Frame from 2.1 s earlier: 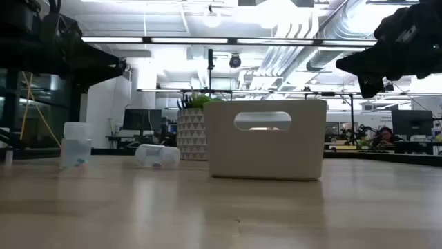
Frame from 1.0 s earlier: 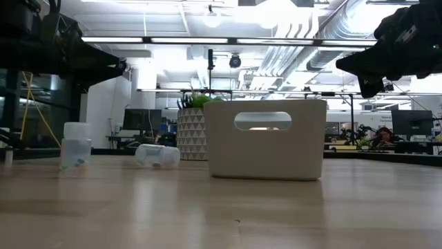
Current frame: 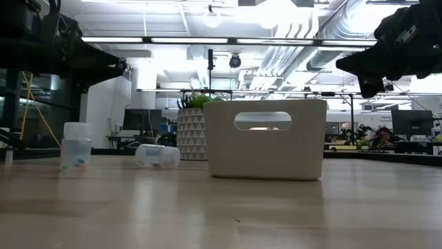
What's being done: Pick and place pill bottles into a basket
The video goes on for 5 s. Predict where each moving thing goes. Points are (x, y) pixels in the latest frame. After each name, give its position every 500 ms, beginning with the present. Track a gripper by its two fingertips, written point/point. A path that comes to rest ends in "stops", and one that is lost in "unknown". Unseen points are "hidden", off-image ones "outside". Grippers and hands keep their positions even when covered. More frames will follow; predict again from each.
robot's right gripper: (336, 63)/(335, 63) (335, 63)/(335, 63) (336, 63)/(335, 63) (335, 64)/(335, 64) (334, 59)/(334, 59) (330, 58)/(330, 58) (334, 36)/(334, 36) (334, 35)/(334, 36) outside outside/(297, 14) (242, 40)/(253, 52)

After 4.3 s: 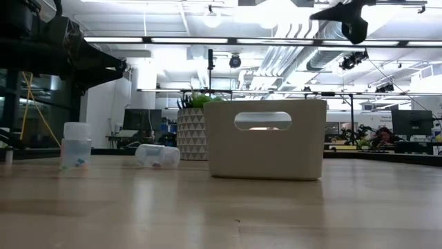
translucent pill bottle: hidden hidden hidden hidden hidden hidden hidden hidden hidden (220, 89) (235, 93)
robot's right gripper: outside/(308, 16) (263, 17)/(272, 30) (224, 77)/(237, 86) (215, 113)/(227, 119) (216, 130)/(231, 135) (215, 148)/(233, 152) (215, 150)/(234, 154) (221, 153)/(231, 155) (220, 149)/(229, 152) (213, 106)/(221, 112) (245, 80)/(249, 84)

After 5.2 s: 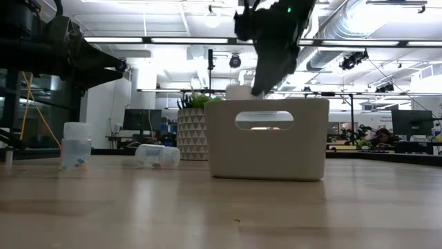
robot's right gripper: (253, 93)/(256, 96) (258, 130)/(260, 130) (254, 142)/(257, 140) (255, 119)/(262, 120) (309, 51)/(327, 59) (441, 68)/outside (436, 130)/outside outside outside outside (424, 146)/(440, 141)

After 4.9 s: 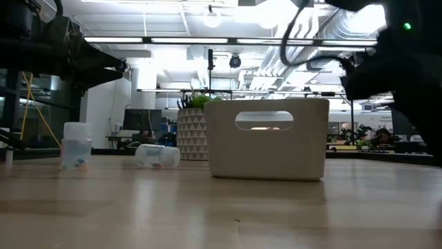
robot's right gripper: outside (310, 88)/(323, 91) (255, 101)/(264, 102) (256, 138)/(261, 136) (255, 143)/(265, 142) (272, 60)/(287, 65) (407, 71)/(435, 80) outside outside outside outside

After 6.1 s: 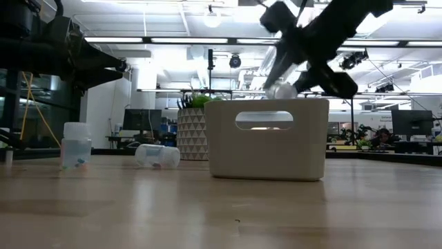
robot's left gripper: (122, 77)/(122, 62) (122, 77)/(122, 62) (122, 77)/(122, 63) (122, 77)/(122, 62) (122, 76)/(122, 62) (121, 77)/(123, 64) (119, 79)/(123, 66) (119, 80)/(123, 68) (122, 73)/(122, 58) (127, 63)/(124, 45) (159, 87)/(155, 74)
robot's right gripper: (264, 87)/(275, 98) (282, 115)/(296, 124) (283, 116)/(301, 127) (252, 73)/(265, 90) outside (322, 9)/(322, 9) (315, 54)/(315, 54) (339, 45)/(339, 45) (345, 52)/(345, 52) (343, 57)/(343, 57) (342, 61)/(342, 61)

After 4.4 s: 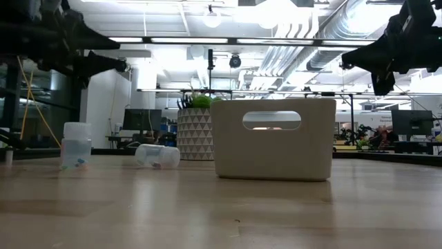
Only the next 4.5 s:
translucent pill bottle: (157, 156) (157, 156) (157, 156) (157, 156) (155, 156) (166, 149) (206, 148) (179, 157) stops
robot's left gripper: (124, 64)/(121, 45) (151, 81)/(148, 67) (179, 115)/(174, 104) (167, 147)/(157, 140) (162, 166)/(152, 163) (174, 157)/(171, 154) (214, 109)/(213, 104) (198, 112)/(198, 108) (197, 140)/(195, 129) (185, 168)/(186, 166)
robot's right gripper: (342, 57)/(342, 57) (342, 60)/(342, 60) (342, 62)/(342, 62) (343, 67)/(343, 67) stops

